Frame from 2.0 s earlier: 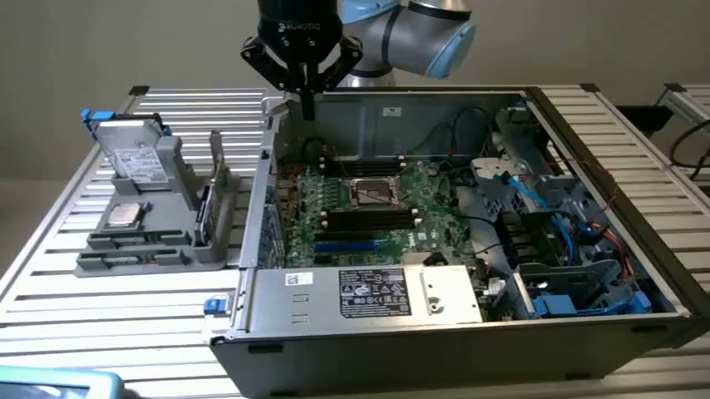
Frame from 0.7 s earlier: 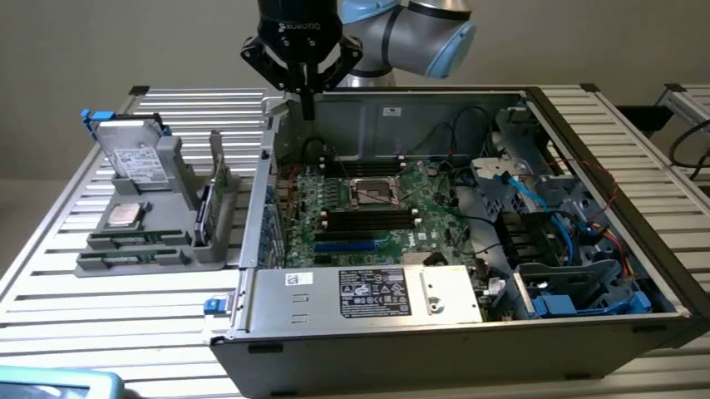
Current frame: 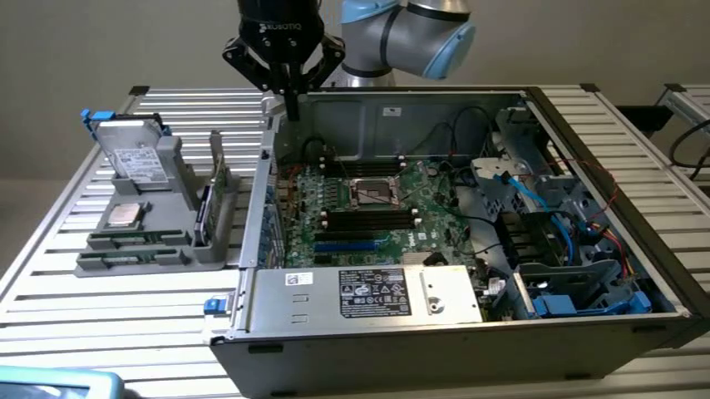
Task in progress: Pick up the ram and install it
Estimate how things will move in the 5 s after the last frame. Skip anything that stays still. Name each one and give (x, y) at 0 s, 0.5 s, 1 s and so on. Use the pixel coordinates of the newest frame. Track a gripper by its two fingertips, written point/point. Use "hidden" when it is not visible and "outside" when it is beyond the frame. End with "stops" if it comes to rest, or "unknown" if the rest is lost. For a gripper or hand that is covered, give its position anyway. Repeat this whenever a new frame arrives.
gripper: (296, 117)/(295, 117) (282, 118)/(282, 118) (261, 119)/(260, 119) (239, 120)/(239, 120) (218, 123)/(217, 123) (198, 127)/(198, 127) (180, 132)/(180, 132) (162, 136)/(161, 136) (144, 141)/(143, 141) (133, 145)/(132, 145) (130, 150)/(129, 150)

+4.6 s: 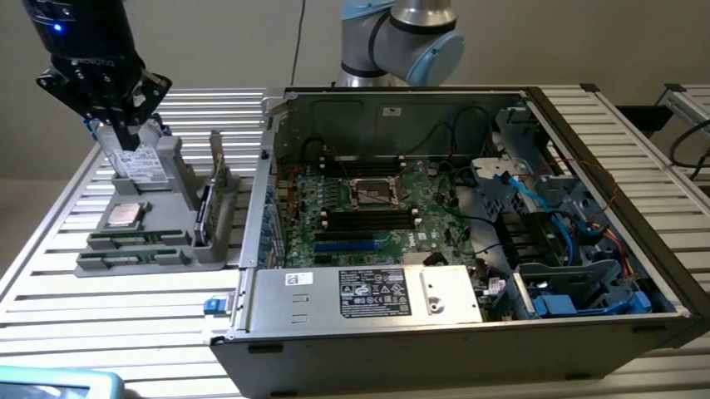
gripper: (132, 146)/(132, 146) (129, 151)/(128, 151) (126, 157)/(126, 157) (123, 164)/(122, 164) (120, 170)/(119, 170) (119, 175)/(118, 175) stops

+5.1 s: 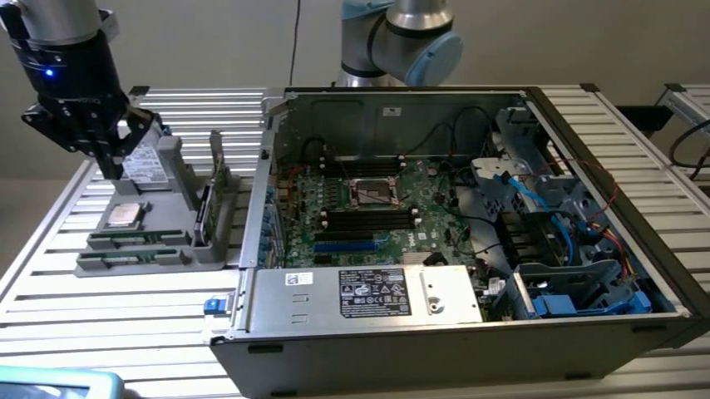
gripper: (115, 175)/(114, 175) (120, 175)/(102, 175) (122, 176)/(99, 175) (123, 177)/(99, 177) (124, 177)/(100, 179) (125, 178)/(100, 181) (125, 178)/(101, 183) (126, 179)/(102, 185) (128, 180)/(104, 187) (129, 181)/(106, 189) (130, 182)/(108, 191)

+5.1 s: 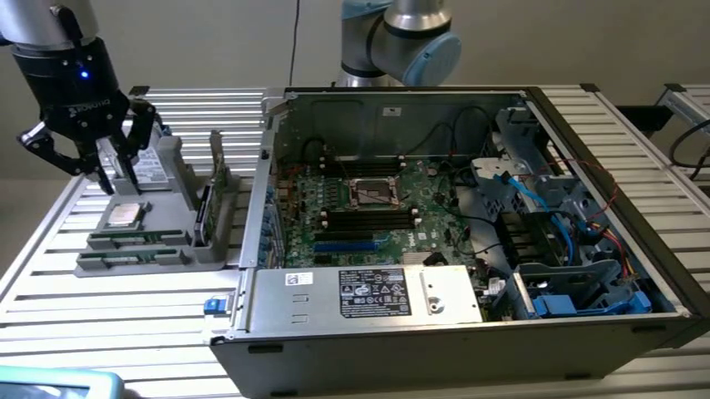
gripper: (130, 182)/(109, 191) (132, 182)/(111, 193) (133, 183)/(114, 194) (135, 184)/(117, 196) (136, 184)/(120, 196) (137, 184)/(123, 197) (138, 185)/(126, 197) (134, 185)/(122, 198) (127, 189)/(115, 202) stops

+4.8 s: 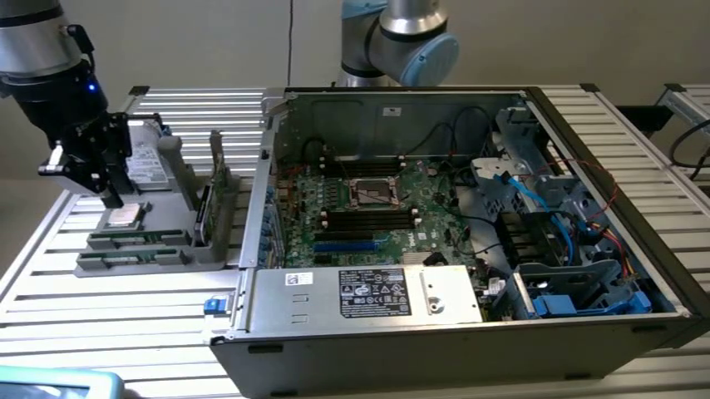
gripper: (126, 193)/(116, 207) (123, 187)/(114, 201) (112, 192)/(103, 206) (105, 204)/(95, 219) (105, 206)/(95, 221) (106, 209)/(96, 225) (110, 215)/(100, 230) (112, 222)/(103, 238) (115, 228)/(107, 244) (120, 232)/(112, 248) (127, 235)/(119, 251)

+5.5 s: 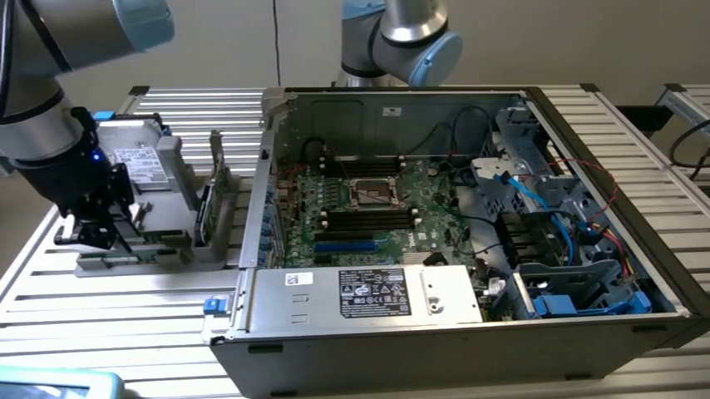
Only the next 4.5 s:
green RAM stick: (129, 258) (129, 258) (129, 258) (129, 258) (129, 258) (129, 256) (129, 253) (126, 250) (123, 248) (121, 246)
gripper: (131, 237)/(124, 253) (135, 239)/(128, 255) (138, 241)/(132, 256) (139, 244)/(133, 259) (140, 247)/(134, 262) (140, 248)/(134, 262) (138, 253)/(137, 256) (137, 253)/(136, 255) (132, 248)/(131, 251) (125, 241)/(124, 243)

